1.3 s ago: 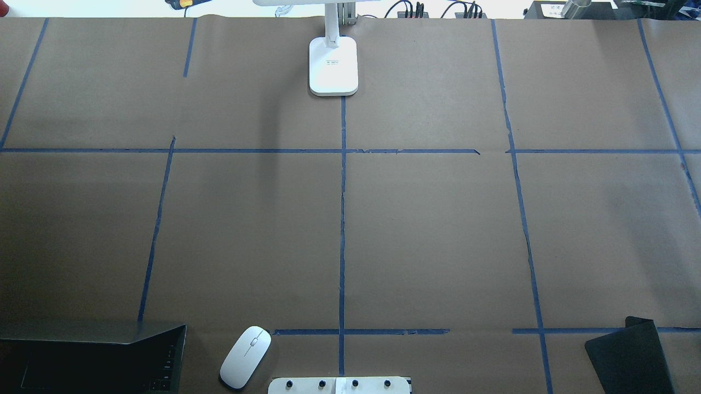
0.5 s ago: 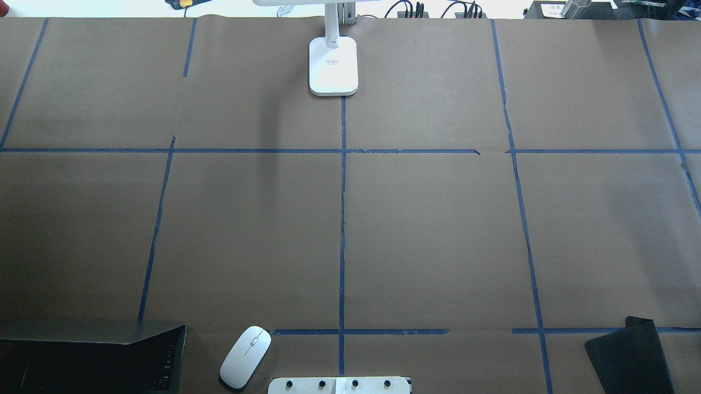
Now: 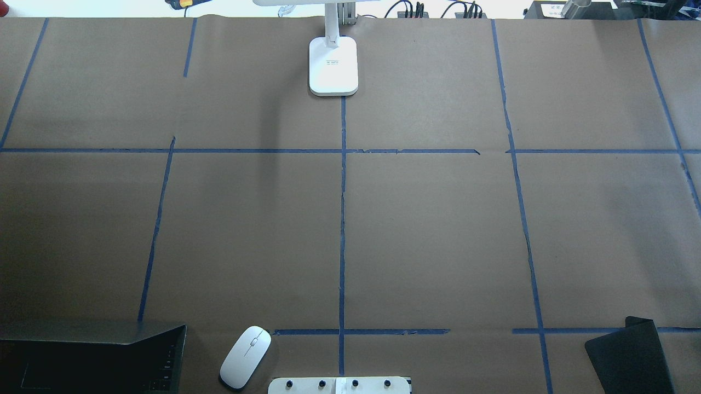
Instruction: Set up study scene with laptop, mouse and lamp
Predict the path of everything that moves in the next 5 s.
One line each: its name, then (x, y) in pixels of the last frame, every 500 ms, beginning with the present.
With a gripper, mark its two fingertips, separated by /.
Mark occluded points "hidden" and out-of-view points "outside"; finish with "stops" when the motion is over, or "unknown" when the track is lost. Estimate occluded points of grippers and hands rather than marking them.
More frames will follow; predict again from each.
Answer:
grey open laptop: (92, 363) (92, 363) (92, 363) (92, 363) (92, 363) (92, 363) (92, 363) (92, 363) (92, 363) (96, 358) (108, 335)
robot's left gripper: outside outside outside outside/(19, 265) outside/(40, 272) outside/(44, 299) (1, 368)/(45, 311) (13, 369)/(49, 315) (26, 361)/(50, 321) (50, 333)/(53, 327) (45, 282)/(46, 279)

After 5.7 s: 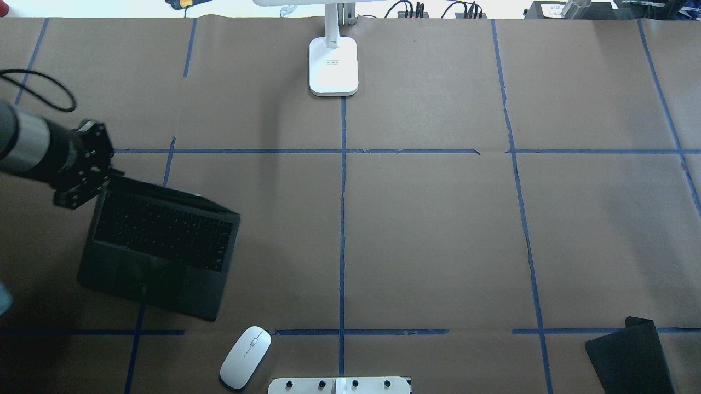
grey open laptop: (160, 248) (217, 205) (272, 172) (301, 160) (320, 151) stops
robot's left gripper: (117, 179)/(118, 176) (188, 137)/(189, 134) (257, 114)/(257, 111) (301, 106)/(301, 103) (316, 96)/(316, 93) (319, 95)/(319, 90) (312, 90)/(314, 58) (307, 90)/(312, 42) (285, 115)/(298, 65) (273, 139)/(291, 87) (258, 178)/(286, 130)
robot's right gripper: outside outside outside outside outside outside outside outside outside outside (672, 245)/outside

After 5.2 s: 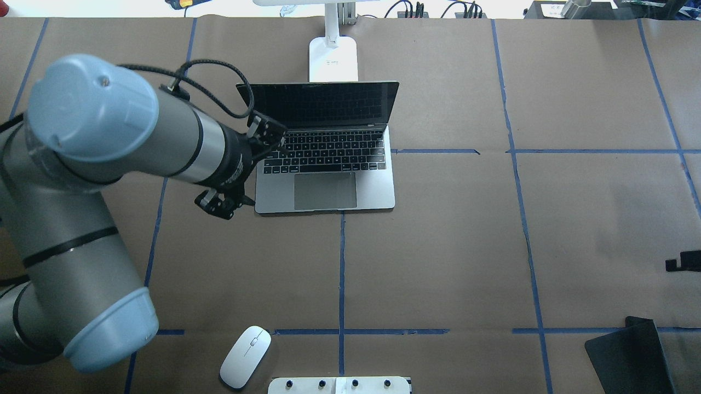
black mouse pad: (632, 361) (632, 361) (632, 361) (632, 361) (626, 363) (621, 362) (598, 344) (561, 308) (523, 268) (485, 227) (466, 205)
robot's left gripper: (254, 197)/(284, 151) (253, 220)/(285, 176) (252, 221)/(284, 177) (252, 221)/(284, 177) (251, 221)/(283, 177) (252, 221)/(284, 177) (250, 218)/(282, 173) (248, 215)/(280, 170) (247, 212)/(278, 167) stops
robot's right gripper: (668, 265)/outside (663, 312)/(699, 316) (645, 325)/(677, 329) (630, 329)/(661, 333) (630, 331)/(649, 333) (640, 331)/(641, 331) (622, 311)/(622, 311) (575, 266)/(576, 266) (536, 231)/(537, 231) (506, 190)/(506, 190) (471, 151)/(472, 151)

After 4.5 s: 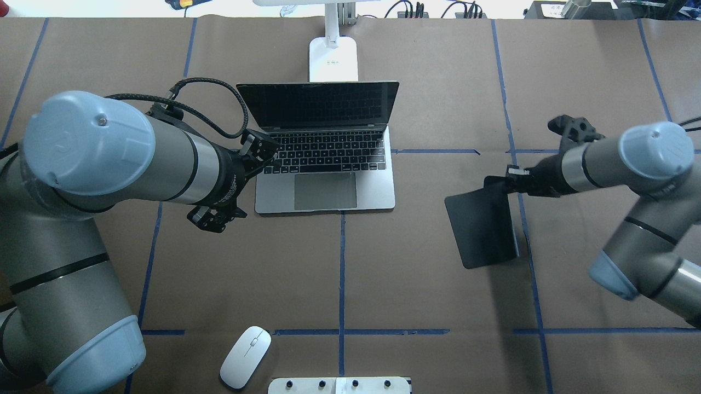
black mouse pad: (483, 225) (465, 204) (447, 182) (435, 167) stops
robot's left gripper: (245, 210)/(276, 165) (243, 210)/(275, 165) (242, 209)/(274, 164) (241, 215)/(273, 170) (248, 267)/(285, 229) (218, 315)/(267, 299) (205, 324)/(255, 332) (215, 335)/(262, 349) (219, 335)/(258, 361) (231, 346)/(268, 372) (231, 349)/(267, 375)
robot's right gripper: (504, 188)/(505, 188) (470, 150)/(471, 150) (462, 136)/(463, 136) (458, 132)/(464, 136) (457, 111)/(484, 129) (475, 98)/(506, 121) (492, 91)/(524, 114) (499, 90)/(531, 113) (503, 92)/(536, 115) stops

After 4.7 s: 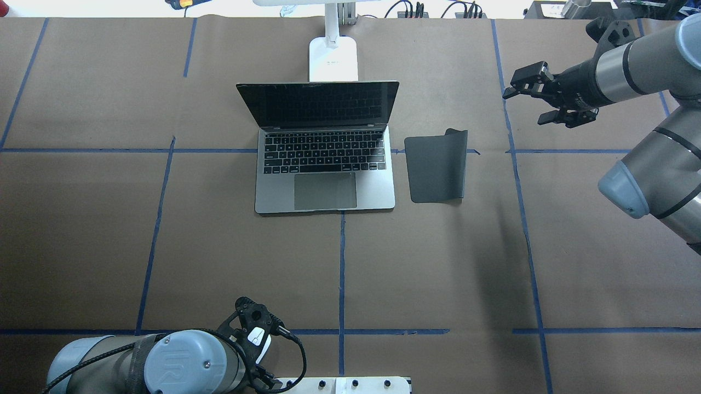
white computer mouse: (245, 357) (245, 357) (245, 357) (245, 357) (245, 357) (245, 357) (249, 354) (252, 351) (275, 326) (310, 287) (358, 244)
robot's left gripper: (233, 350)/(269, 376) (225, 345)/(262, 371) (215, 345)/(252, 371) (216, 347)/(252, 372) (219, 348)/(255, 373) (225, 348)/(261, 373) (226, 348)/(260, 372) (235, 350)/(259, 367) (255, 326)/(281, 341) (294, 288)/(322, 298) (345, 245)/(373, 249)
robot's right gripper: (506, 96)/(538, 119) (506, 96)/(538, 119) (506, 97)/(539, 120) (507, 98)/(540, 121) (508, 99)/(540, 122) (508, 99)/(540, 122) (508, 99)/(540, 122) (508, 99)/(540, 122) (510, 100)/(542, 123) (514, 99)/(547, 122) (528, 103)/(561, 124)

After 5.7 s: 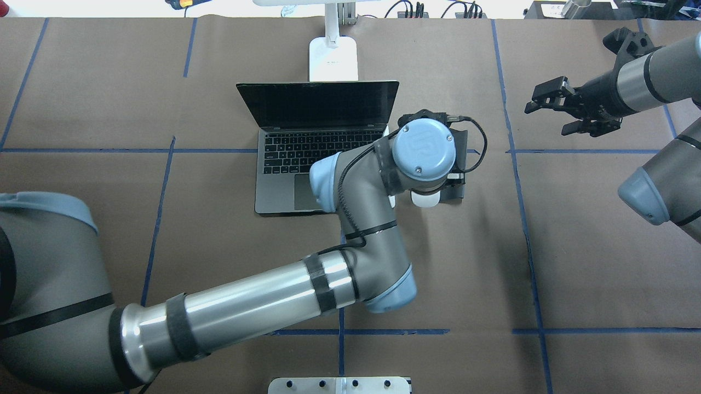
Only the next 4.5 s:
white computer mouse: (426, 184) (436, 165) (436, 156) (437, 152) (441, 158) stops
robot's left gripper: (412, 185)/(440, 185) (424, 161)/(451, 160) (421, 153)/(447, 152) (424, 154)/(450, 152) (429, 162)/(455, 160) (429, 164)/(468, 161) (443, 156)/(485, 151) (431, 155)/(476, 148) (382, 158)/(429, 154) (300, 159)/(346, 161)
robot's right gripper: (528, 110)/(562, 129) (524, 114)/(559, 133) (521, 117)/(555, 136) (520, 118)/(554, 137) (520, 118)/(554, 137) (521, 117)/(555, 136) (535, 113)/(569, 132) (578, 102)/(613, 119) (622, 96)/(658, 110) (650, 104)/(688, 114)

